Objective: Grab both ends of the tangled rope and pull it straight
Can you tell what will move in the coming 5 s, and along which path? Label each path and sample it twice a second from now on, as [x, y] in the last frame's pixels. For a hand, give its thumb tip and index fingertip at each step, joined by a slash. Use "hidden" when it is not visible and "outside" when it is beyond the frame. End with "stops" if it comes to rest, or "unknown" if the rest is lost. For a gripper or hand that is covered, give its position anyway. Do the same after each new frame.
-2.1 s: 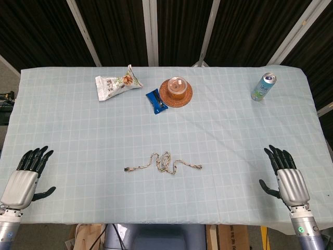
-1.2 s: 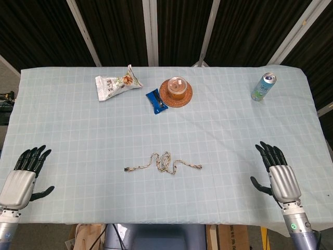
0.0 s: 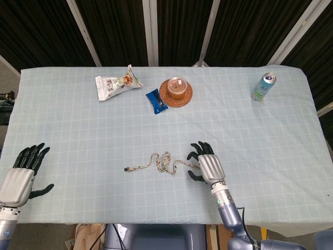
left robot hand: [53, 185]/[49, 147] [54, 185]/[50, 148] [54, 185]/[51, 148] [54, 185]/[50, 147] [54, 185]/[50, 147] [55, 185]/[51, 147] [71, 176]/[72, 145] [103, 170]/[104, 155] [122, 170]/[123, 161] [130, 170]/[131, 164] [132, 170]/[133, 166]
right robot hand: [189, 171]/[188, 159] [191, 169]/[193, 163] [191, 169]/[192, 164] [192, 167]/[192, 165] [192, 168]/[192, 166] [194, 168]/[194, 166] [195, 167]/[195, 165] [199, 165]/[199, 163] [203, 163]/[203, 161] [205, 162]/[205, 160] [205, 162]/[205, 160]

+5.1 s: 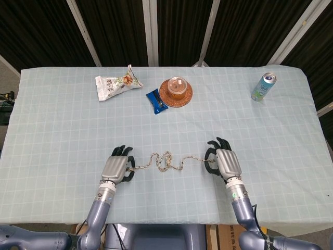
braided beige rope: [170, 162] [170, 162] [170, 162] [169, 160] [168, 158] [166, 158] [166, 159] [167, 161] [167, 163] [162, 164] [161, 164]
left robot hand: [133, 170]/[133, 167] [132, 169]/[133, 167] [130, 167]/[131, 164] [120, 161]/[121, 159] [95, 155]/[96, 154] [74, 155]/[75, 153] [65, 157]/[67, 156] [67, 161]/[69, 159] [68, 164]/[70, 162] [71, 171]/[71, 160] [64, 174]/[60, 145]
right robot hand: [206, 161]/[206, 159] [205, 162]/[205, 160] [206, 162]/[206, 160] [216, 160]/[216, 158] [239, 157]/[239, 154] [257, 156]/[257, 154] [267, 157]/[267, 155] [267, 160]/[267, 158] [266, 162]/[266, 160] [265, 164]/[270, 145] [265, 167]/[273, 137]

